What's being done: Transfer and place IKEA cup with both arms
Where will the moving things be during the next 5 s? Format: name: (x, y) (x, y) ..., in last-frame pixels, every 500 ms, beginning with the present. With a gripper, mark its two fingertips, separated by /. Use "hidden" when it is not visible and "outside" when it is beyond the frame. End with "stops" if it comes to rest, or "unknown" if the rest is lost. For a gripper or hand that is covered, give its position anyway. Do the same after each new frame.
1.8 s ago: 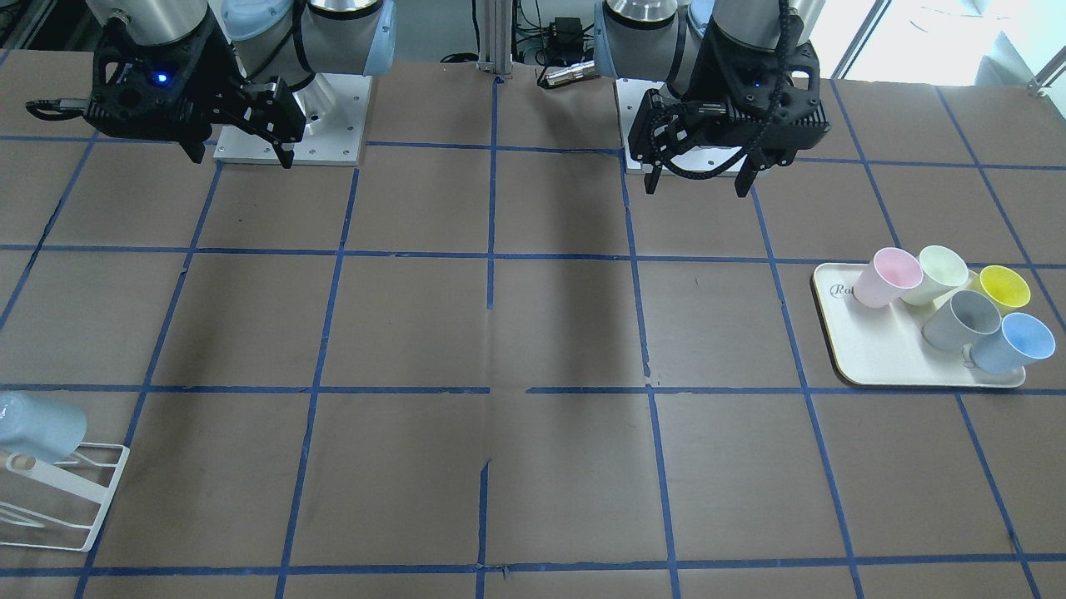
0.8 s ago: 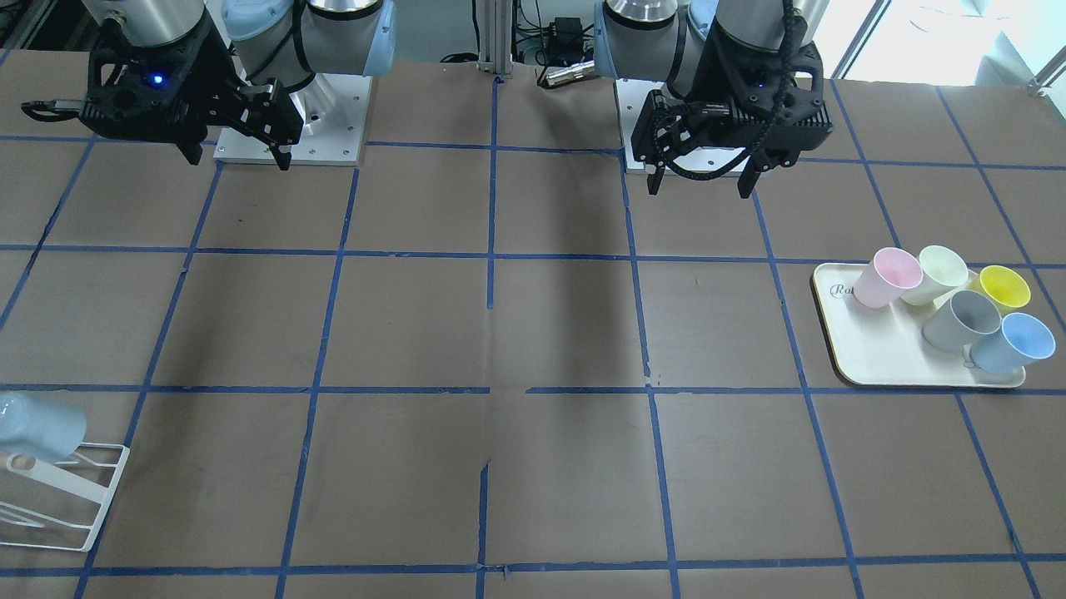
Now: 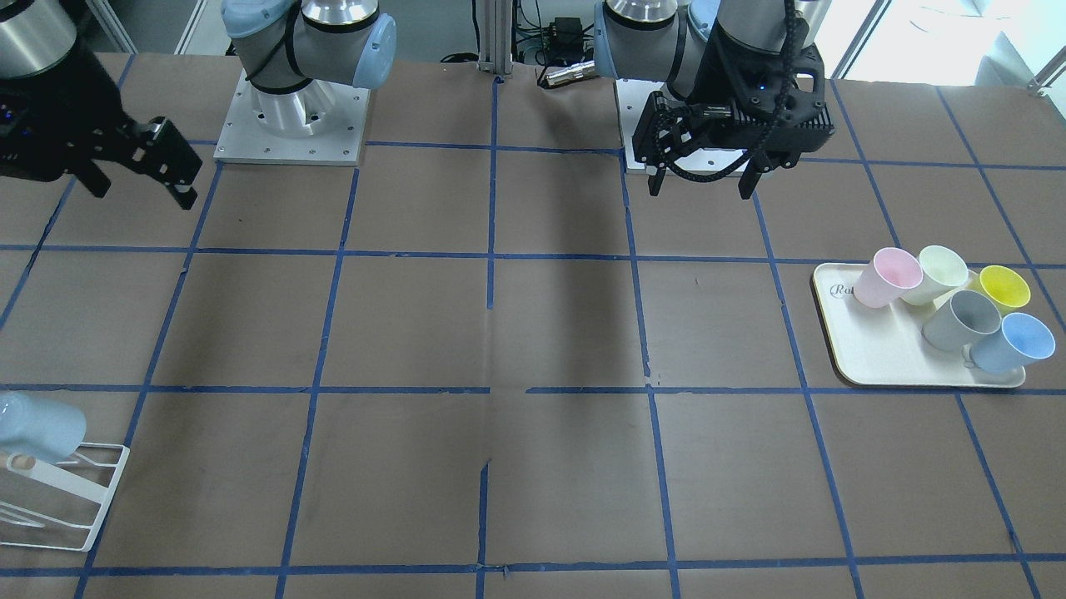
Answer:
light blue cup: (37, 426) (37, 426) (37, 426) (37, 426) (37, 426) (37, 426) (37, 426) (36, 426) (34, 426) (31, 423) (19, 410)
robot's right gripper: (193, 203)/(115, 192) (112, 279)/(32, 272) (63, 340)/outside (39, 368)/outside (48, 388)/outside (53, 407)/outside (56, 414)/outside (57, 417)/outside (51, 420)/outside (45, 419)/outside (31, 409)/outside

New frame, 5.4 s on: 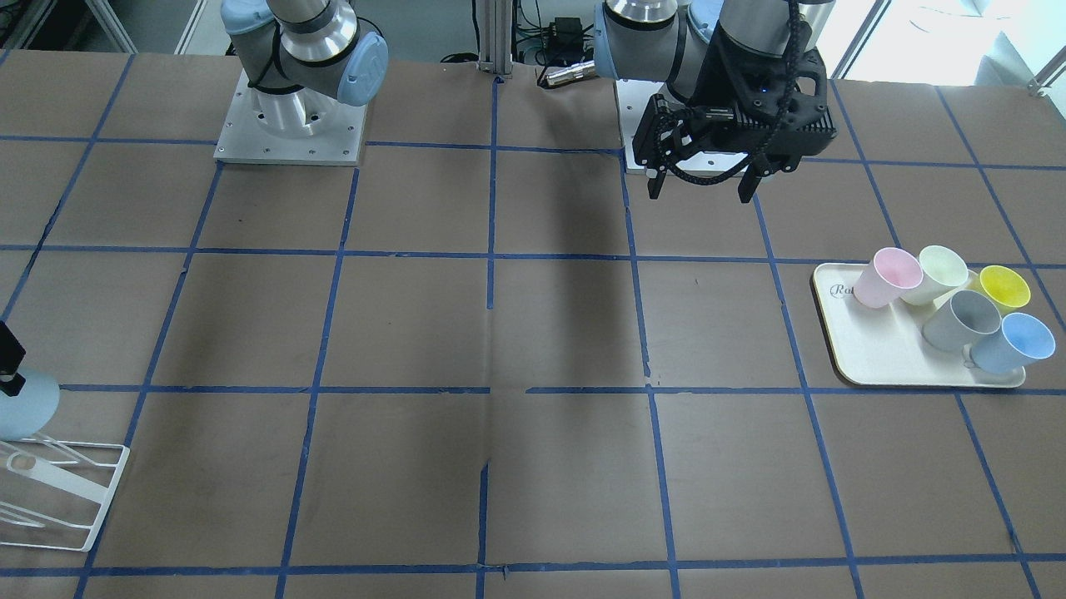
light blue cup: (10, 399) (32, 360) (60, 318) (173, 255) (254, 229) (317, 201) (373, 163) (408, 134) (418, 128) stops
robot's left gripper: (738, 198)/(656, 195) (738, 198)/(655, 194) (706, 190)/(624, 175) (651, 158)/(594, 121) (551, 127)/(548, 73) (506, 98)/(516, 25) (510, 144)/(510, 59) (488, 155)/(479, 74) (461, 130)/(445, 41) (450, 131)/(426, 42) (438, 127)/(415, 53)
robot's right gripper: (20, 387)/outside (13, 354)/outside (89, 294)/(42, 306) (183, 230)/(174, 257) (220, 204)/(240, 238) (303, 172)/(326, 206) (360, 132)/(377, 171) (378, 114)/(395, 156) (387, 110)/(403, 152) stops

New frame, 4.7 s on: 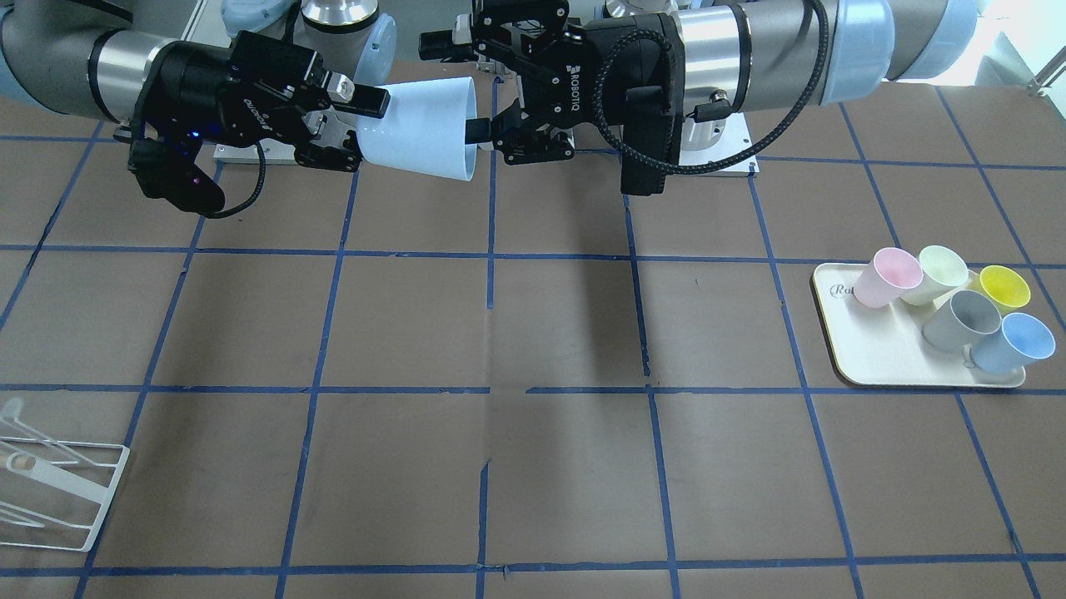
light blue cup: (418, 128) (418, 128) (418, 127) (418, 125) (419, 123) (445, 152) (478, 193) (564, 259) (706, 285) (847, 310) (909, 339)
robot's left gripper: (445, 133)/(421, 48) (436, 124)/(414, 54) (423, 105)/(413, 75) (418, 92)/(417, 88) (418, 90)/(417, 87) (423, 89)/(422, 86) (485, 190)/(484, 188) (629, 280)/(627, 280) (783, 279)/(780, 279) (866, 304)/(865, 304) (901, 338)/(899, 338)
robot's right gripper: (386, 109)/(403, 150) (386, 108)/(403, 149) (385, 109)/(403, 149) (385, 109)/(402, 149) (368, 92)/(395, 152) (349, 109)/(376, 161) (304, 152)/(315, 191) (273, 217)/(244, 227) (259, 227)/(201, 216) (257, 198)/(185, 182) (303, 172)/(229, 161)

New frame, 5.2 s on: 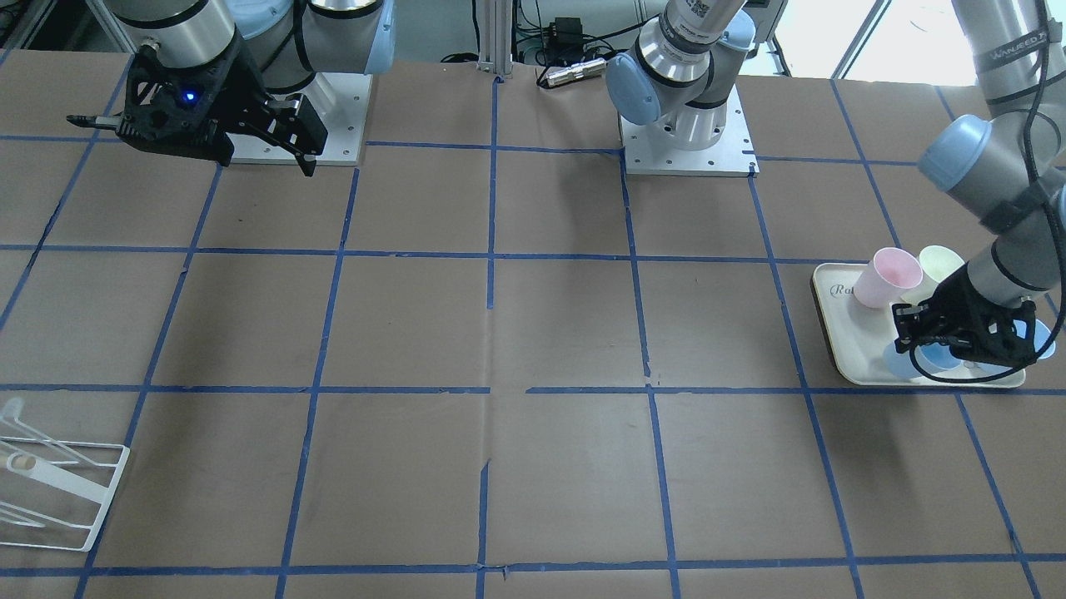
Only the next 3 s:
robot's left gripper: (902, 346)/(900, 346) (903, 347)/(889, 345) (943, 323)/(888, 314) (894, 296)/(822, 287) (741, 247)/(666, 245) (727, 228)/(650, 227) (730, 224)/(652, 222)
robot's right gripper: (309, 171)/(235, 162) (303, 173)/(228, 164) (298, 175)/(223, 165) (289, 185)/(213, 175) stops

